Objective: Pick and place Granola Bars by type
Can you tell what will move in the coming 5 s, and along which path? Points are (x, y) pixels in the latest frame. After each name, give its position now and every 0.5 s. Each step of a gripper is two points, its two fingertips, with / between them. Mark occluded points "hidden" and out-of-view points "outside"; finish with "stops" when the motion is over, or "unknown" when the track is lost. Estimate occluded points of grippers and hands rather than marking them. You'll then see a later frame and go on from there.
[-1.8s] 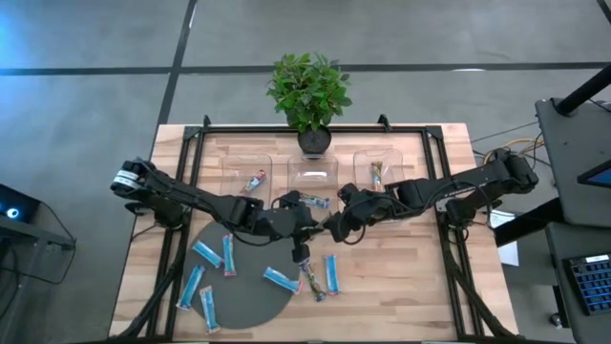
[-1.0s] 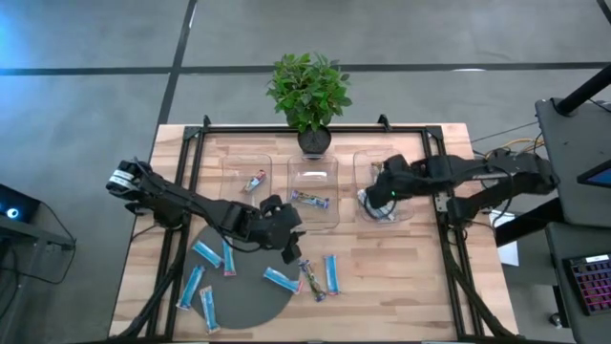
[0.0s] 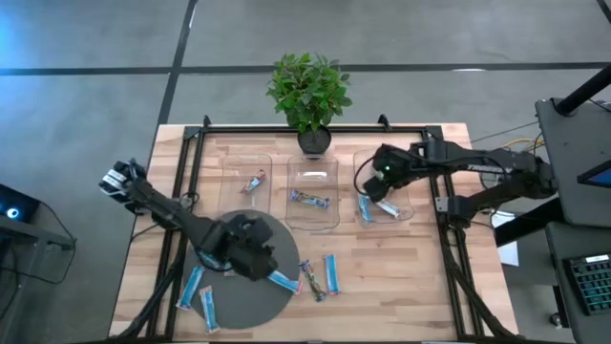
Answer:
blue and orange granola bar: (209, 309) (209, 309) (209, 309) hidden hidden hidden hidden hidden hidden (249, 240) (261, 235)
robot's left gripper: (269, 240)/(274, 246) (231, 261)/(238, 264) (207, 300)/(215, 301) (206, 309)/(214, 310) (198, 308)/(206, 310) (200, 307)/(209, 308) (207, 304)/(214, 305) (226, 296)/(229, 297) (236, 245)/(236, 247) (254, 238)/(254, 240) (264, 229)/(265, 231)
robot's right gripper: (371, 188)/(383, 180) (365, 202)/(375, 193) (363, 197)/(374, 190) (362, 198)/(373, 190) (361, 199)/(372, 191) (358, 204)/(368, 196) (358, 203)/(368, 195) (357, 201)/(367, 193) (352, 200)/(361, 192) (311, 209)/(315, 204) (290, 219)/(295, 214)

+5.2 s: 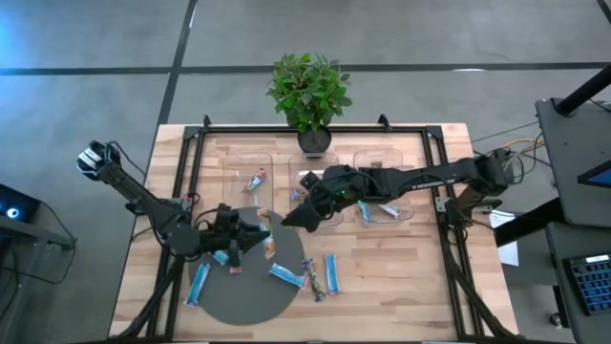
blue and orange granola bar: (266, 233) (268, 233) (273, 226) (274, 225) (276, 224) (277, 223) (311, 202) (346, 182) (364, 182) (375, 182) (375, 183)
robot's left gripper: (268, 229)/(269, 231) (270, 229)/(270, 231) (275, 222)/(275, 224) (277, 223)/(277, 225) (277, 220)/(277, 222) (277, 219)/(277, 221) (276, 221)/(278, 228) (266, 243)/(268, 249) (265, 240)/(268, 247) (260, 251)/(263, 257) (233, 265)/(242, 268)
robot's right gripper: (282, 223)/(287, 218) (269, 228)/(274, 220) (267, 228)/(272, 220) (264, 224)/(269, 217) (266, 222)/(269, 217) (267, 218)/(270, 215) (273, 212)/(276, 210) (345, 177)/(350, 174) (382, 175)/(388, 174) (367, 176)/(378, 170) (361, 186)/(373, 178)

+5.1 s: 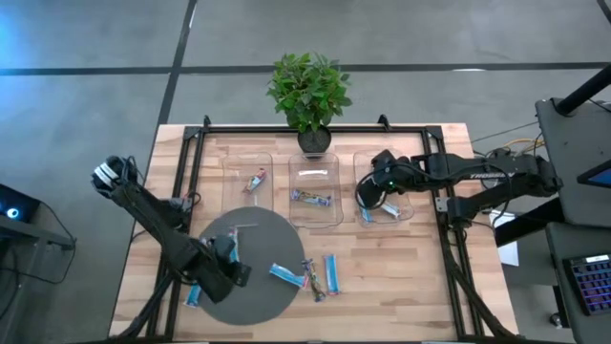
blue and purple granola bar: (198, 285) hidden hidden hidden (197, 285) (203, 281) (240, 247) (295, 186) (317, 191) (330, 196) (330, 196)
robot's left gripper: (232, 270)/(241, 273) (224, 290)/(234, 292) (202, 290)/(213, 292) (194, 282)/(205, 284) (195, 281)/(205, 283) (199, 285)/(205, 287) (245, 245)/(249, 245) (296, 174)/(300, 174) (317, 184)/(322, 184) (299, 212)/(304, 219) (262, 236)/(268, 245)
robot's right gripper: (361, 186)/(373, 178) (361, 196)/(371, 186) (355, 204)/(363, 193) (355, 204)/(363, 192) (355, 204)/(364, 193) (355, 205)/(363, 194) (350, 201)/(358, 191) (356, 198)/(364, 190) (359, 199)/(368, 191) (359, 212)/(366, 202) (349, 239)/(357, 231)

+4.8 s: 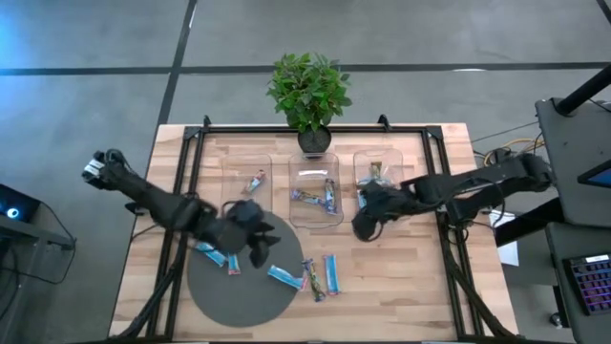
dark patterned granola bar: (314, 280) (314, 280) (314, 280) (314, 280) hidden (305, 201) hidden hidden (314, 178) stops
robot's left gripper: (275, 227)/(280, 236) (253, 245)/(258, 255) (234, 257)/(237, 269) (227, 259)/(230, 271) (226, 258)/(229, 270) (227, 255)/(230, 266) (226, 255)/(230, 265) (216, 253)/(224, 258) (219, 279)/(220, 290) (215, 254)/(212, 266) (214, 248)/(211, 259)
robot's right gripper: (353, 223)/(362, 214) (335, 257)/(345, 250) (312, 276)/(324, 268) (305, 281)/(317, 273) (316, 281)/(321, 277) (304, 227)/(307, 226) (309, 197)/(318, 194) (317, 230)/(325, 220) (336, 232)/(342, 221) stops

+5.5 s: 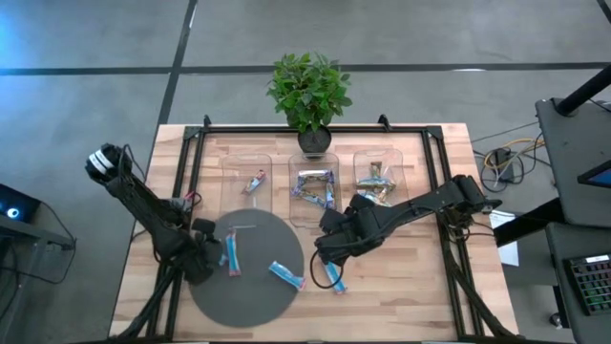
blue and pink granola bar: (212, 252) (224, 240) (235, 227) (248, 215) (256, 207) stops
robot's left gripper: (213, 250)/(211, 261) (215, 268)/(215, 272) (237, 204)/(240, 204) (245, 196)/(252, 195) (252, 214)/(258, 217) (247, 263)/(253, 265) (241, 270)/(251, 270) (223, 260)/(234, 260) stops
robot's right gripper: (337, 232)/(344, 220) (337, 230)/(343, 218) (333, 222)/(341, 211) (332, 223)/(340, 212) (326, 225)/(331, 213) (317, 218)/(323, 206) stops

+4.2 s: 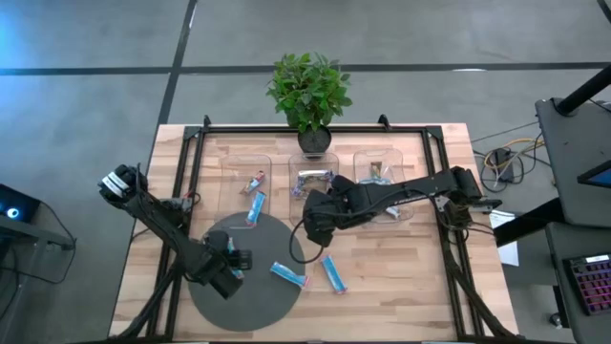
blue and pink granola bar: (233, 259) (232, 258) (231, 257) (232, 250) (234, 240) (235, 231) (238, 199) (245, 193) (249, 192) stops
robot's left gripper: (227, 260)/(238, 260) (225, 257)/(236, 256) (223, 256)/(234, 256) (227, 258)/(232, 258) (235, 265)/(237, 266) (242, 238)/(244, 238) (236, 189)/(238, 189) (243, 188)/(248, 187) (246, 185)/(255, 186) (242, 229)/(245, 237) (236, 250)/(238, 259)
robot's right gripper: (318, 215)/(324, 203) (320, 215)/(325, 203) (320, 215)/(325, 203) (320, 216)/(325, 204) (320, 208)/(326, 196) (319, 206)/(326, 194) (320, 203)/(327, 192) (323, 214)/(330, 202) (324, 221)/(330, 209) (309, 256)/(311, 243) (300, 278)/(301, 265)

